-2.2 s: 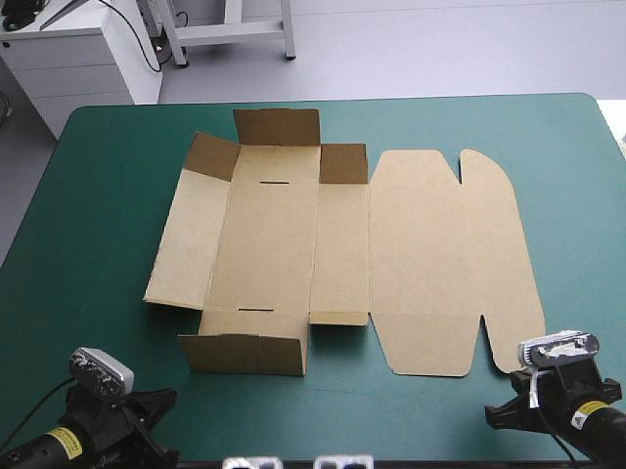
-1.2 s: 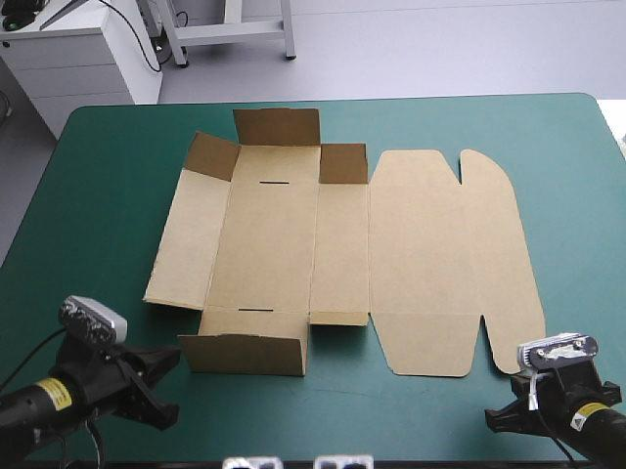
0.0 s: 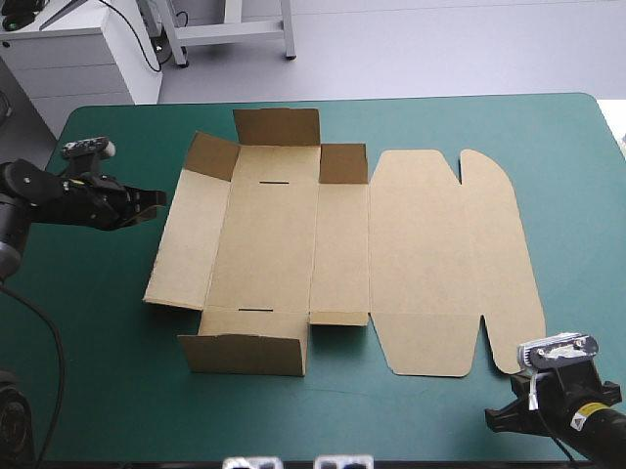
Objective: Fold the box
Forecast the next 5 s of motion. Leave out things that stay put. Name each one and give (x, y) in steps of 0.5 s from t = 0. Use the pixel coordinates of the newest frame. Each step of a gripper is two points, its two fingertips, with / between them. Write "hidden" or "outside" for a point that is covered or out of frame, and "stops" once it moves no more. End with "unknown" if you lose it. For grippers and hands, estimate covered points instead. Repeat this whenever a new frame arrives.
brown cardboard box: (346, 249) (346, 249) (346, 249) (346, 249) (346, 249) (347, 248) (352, 248) (360, 247) (383, 277) (380, 301) (401, 318)
left gripper: (156, 209)/(155, 216) (133, 225)/(132, 233) (149, 238)/(137, 250) (168, 245)/(146, 261) (186, 247)/(169, 263) (196, 253)/(188, 261) (206, 234)/(202, 239) (218, 204)/(214, 210) (263, 172)/(259, 175) (316, 173)/(313, 169) (340, 184)/(339, 179)

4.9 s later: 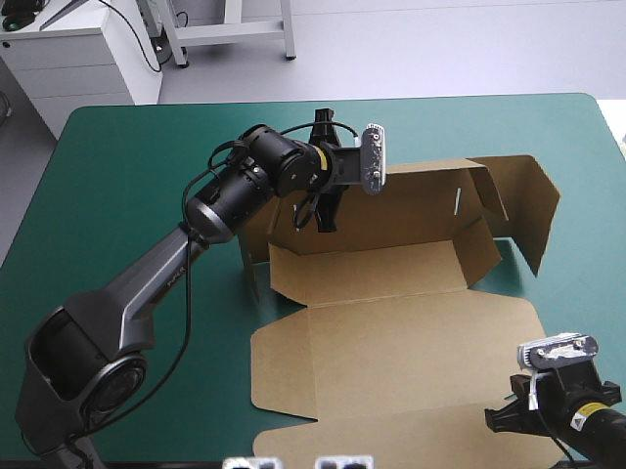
brown cardboard box: (399, 318) (412, 322) (421, 325) (423, 325) (424, 325) (421, 326) (416, 328) (407, 329) stops
left gripper: (337, 184)/(336, 179) (364, 189)/(363, 184) (380, 191)/(380, 187) (380, 191)/(380, 187) (380, 191)/(380, 186) stops
right gripper: (512, 379)/(517, 375) (522, 337)/(528, 332) (530, 277)/(536, 272) (535, 190)/(540, 186) (526, 156)/(531, 152) (525, 172)/(529, 168) (516, 199)/(520, 194) (478, 224)/(481, 218) (453, 249)/(455, 242) (455, 251)/(458, 244) (459, 253)/(462, 245)

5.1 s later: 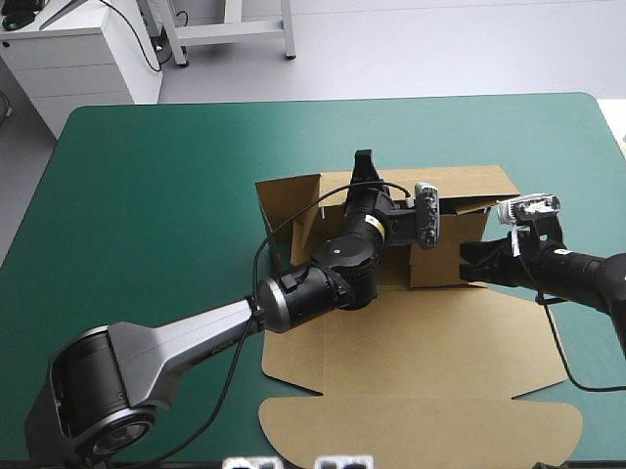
brown cardboard box: (409, 329) (413, 327) (418, 324) (424, 318) (430, 310) (429, 308) (426, 310) stops
right gripper: (460, 253)/(463, 245) (470, 246)/(473, 239) (480, 240)/(483, 233) (475, 235)/(478, 228) (500, 203)/(504, 196) (513, 189)/(516, 182) (512, 187)/(514, 180) (510, 186)/(512, 179) (501, 209)/(502, 202) (487, 220)/(487, 213) (472, 214)/(478, 206)

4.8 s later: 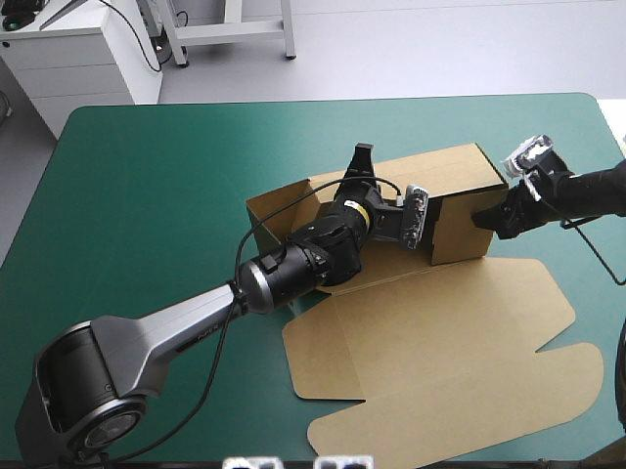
brown cardboard box: (423, 313) (426, 311) (427, 310) (431, 309) (429, 305) (417, 303) (388, 313) (360, 323) (352, 319) (347, 314) (347, 313)
left gripper: (376, 183)/(374, 177) (376, 181)/(374, 175) (381, 184)/(378, 174) (389, 215)/(382, 165) (422, 245)/(416, 195) (381, 235)/(361, 190) (249, 207)/(222, 181) (118, 178)/(83, 172) (108, 183)/(71, 179) (114, 192)/(76, 187) (115, 193)/(77, 187)
right gripper: (473, 223)/(472, 215) (470, 201)/(486, 193) (471, 194)/(484, 187) (467, 188)/(475, 183) (468, 186)/(476, 181) (467, 186)/(475, 182) (440, 198)/(447, 195) (412, 211)/(420, 209) (408, 184)/(420, 183) (407, 158)/(425, 157) (404, 204)/(427, 201)

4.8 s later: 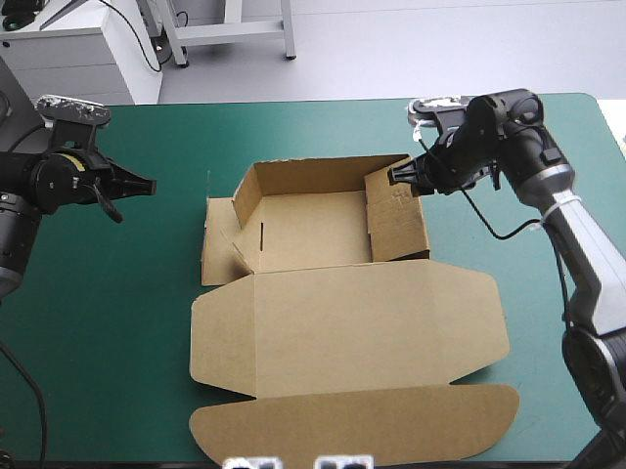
brown cardboard box: (347, 314) (348, 312) (356, 302) (368, 259) (347, 245) (329, 236) (318, 246) (307, 253) (310, 256) (306, 264) (311, 268)
left gripper: (114, 192)/(76, 187) (115, 193)/(78, 187) (111, 188)/(84, 185) (103, 161)/(97, 167) (140, 145)/(137, 152) (170, 134)/(170, 142) (175, 142)/(175, 151) (193, 150)/(193, 159) (216, 162)/(216, 172) (223, 178)/(223, 186) (227, 185)/(226, 193)
right gripper: (410, 192)/(430, 191) (396, 218)/(422, 215) (405, 207)/(416, 205) (436, 165)/(445, 163) (423, 150)/(431, 148) (408, 139)/(416, 136) (390, 143)/(398, 140) (375, 150)/(384, 148) (375, 151)/(383, 150) (369, 163)/(378, 161) (369, 168)/(378, 166)

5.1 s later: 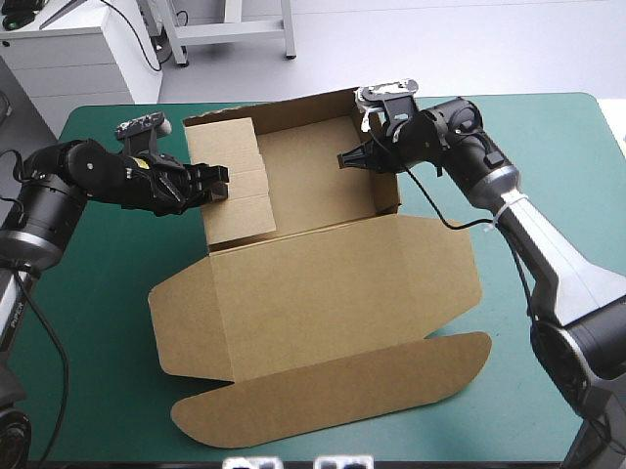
brown cardboard box: (312, 269) (300, 275) (294, 284) (291, 290) (282, 289) (277, 297) (279, 299) (282, 302) (298, 302) (320, 318) (314, 332)
left gripper: (228, 186)/(227, 194) (233, 187)/(232, 195) (215, 196)/(205, 201) (204, 204)/(189, 207) (198, 199)/(184, 201) (198, 193)/(190, 193) (200, 194)/(192, 194) (202, 196)/(195, 196) (214, 198)/(206, 198) (239, 214)/(232, 214) (243, 225)/(235, 225)
right gripper: (370, 168)/(379, 166) (361, 171)/(370, 169) (359, 179)/(367, 177) (356, 185)/(365, 183) (351, 186)/(360, 184) (347, 193)/(356, 192) (351, 197)/(360, 196) (355, 200)/(364, 199) (371, 199)/(380, 198) (394, 215)/(402, 214) (387, 235)/(396, 234)

